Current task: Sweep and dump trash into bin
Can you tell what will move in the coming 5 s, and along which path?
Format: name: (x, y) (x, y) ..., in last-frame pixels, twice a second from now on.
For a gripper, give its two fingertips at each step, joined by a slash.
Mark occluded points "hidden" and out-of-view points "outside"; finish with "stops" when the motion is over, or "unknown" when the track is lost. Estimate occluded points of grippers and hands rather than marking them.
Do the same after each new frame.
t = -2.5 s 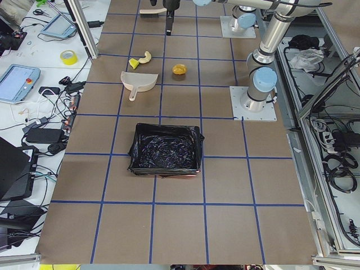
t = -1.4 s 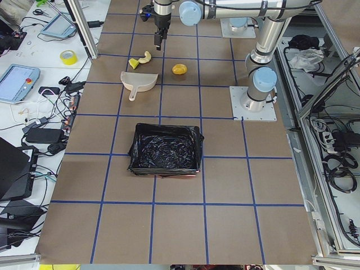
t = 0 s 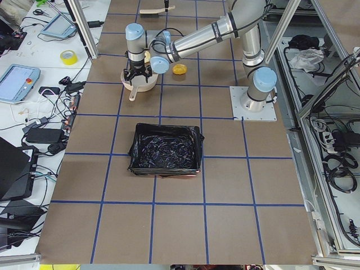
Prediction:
hand brush with black bristles: (155, 12) (155, 12) (155, 12) (153, 14) (151, 15) (150, 21) (152, 38) hidden hidden hidden (151, 68)
pale curved peel piece: (146, 58) hidden hidden hidden hidden (146, 58) (146, 58) (146, 58) (144, 66) hidden hidden
robot's left gripper: (132, 85)/(146, 82) (128, 90)/(143, 91) (130, 93)/(141, 94) (133, 93)/(138, 94) stops
robot's right gripper: (166, 12)/(166, 6) (167, 13)/(167, 8) (167, 13)/(167, 10) (167, 11)/(167, 10) (164, 11)/(164, 9) (161, 24)/(162, 22) (162, 41)/(162, 39) (160, 50)/(161, 48) (161, 58)/(162, 56) (163, 65)/(164, 64) (164, 72)/(166, 70)

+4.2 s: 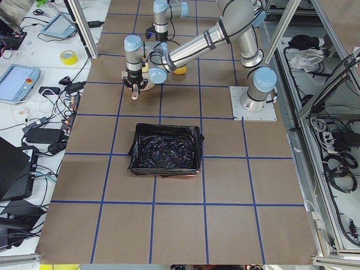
beige dustpan: (140, 82) (140, 82) (143, 82) (153, 83) (163, 83) (172, 84) (181, 85) (181, 85) (180, 85) (179, 83) (178, 82)
hand brush with black bristles: hidden hidden (155, 66) (166, 60) (177, 53) (186, 50) (188, 55) (186, 61) (186, 65) (187, 68) (184, 64)
yellow sponge piece: hidden hidden (132, 74) (142, 75) (152, 76) (161, 76) (169, 77) stops
orange potato-like lump: (179, 69) (179, 69) (179, 69) (179, 69) (179, 69) (179, 69) hidden hidden hidden (173, 73) (172, 73)
robot's left gripper: (134, 92)/(139, 93) (133, 92)/(139, 93) (133, 92)/(139, 92) (133, 90)/(139, 91) (146, 94)/(152, 95) (169, 94)/(174, 95) (176, 95)/(182, 95) (177, 96)/(182, 96) (175, 95)/(181, 95) (174, 92)/(179, 92) (173, 91)/(179, 92)
robot's right gripper: (162, 60)/(163, 58) (163, 68)/(164, 66) (165, 72)/(166, 70) (166, 55)/(167, 53) (183, 45)/(184, 43) (200, 47)/(201, 45) (201, 58)/(201, 56) (200, 65)/(201, 63) (200, 68)/(201, 66) (203, 72)/(203, 70) (199, 68)/(200, 66)

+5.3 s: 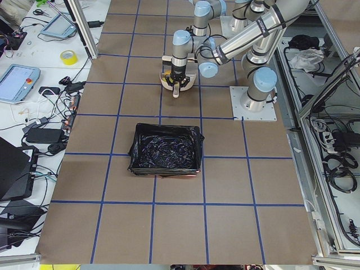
beige dustpan: (178, 82) (171, 78) (164, 74) (162, 86) (160, 98) (166, 126) (167, 143) (159, 144) (145, 131) (127, 104) (118, 84)
hand brush with black bristles: (181, 60) (170, 42) (160, 25) (156, 17) (153, 10) (153, 9) (154, 10) stops
yellow sponge piece: (169, 77) (162, 74) (155, 73) (153, 85) (152, 98) (157, 124) (159, 144) (156, 155) (152, 159) (148, 159) (148, 159)
pale curved peel piece: hidden hidden hidden hidden (163, 103) hidden hidden (168, 163) stops
orange potato-like lump: (172, 74) (165, 70) (159, 66) (158, 77) (157, 88) (164, 115) (171, 133) (177, 139) (181, 142) stops
robot's left gripper: (173, 91)/(179, 92) (172, 91)/(177, 91) (163, 87)/(168, 87) (153, 88)/(159, 88) (163, 116)/(169, 115) (171, 147)/(179, 147) (167, 167)/(175, 169) (151, 150)/(160, 151) (138, 126)/(147, 129) (115, 83)/(122, 88) (108, 77)/(114, 82)
robot's right gripper: (196, 63)/(197, 61) (187, 52)/(187, 49) (172, 26)/(173, 24) (165, 12)/(165, 10) (164, 10)/(164, 8) (166, 11)/(166, 9) (166, 11)/(166, 9) (166, 12)/(166, 10) (166, 13)/(167, 11) (166, 12)/(166, 8) (163, 5)/outside

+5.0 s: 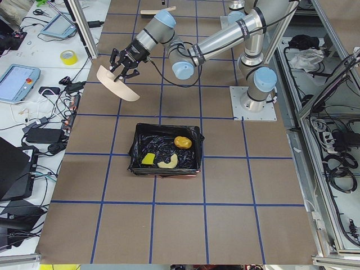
beige dustpan: (118, 84) (125, 76) (130, 77) (135, 80) (139, 81) stops
robot's left gripper: (108, 76)/(114, 82) (114, 82)/(120, 86) (125, 85)/(131, 87) (131, 91)/(137, 92) (133, 93)/(138, 94) (134, 94)/(139, 95) (129, 88)/(142, 89) (134, 67)/(150, 67) (157, 53)/(170, 46) (172, 50)/(174, 39) (175, 48)/(173, 37)
robot's right gripper: (163, 6)/(165, 0) outside outside outside outside outside outside outside outside outside outside

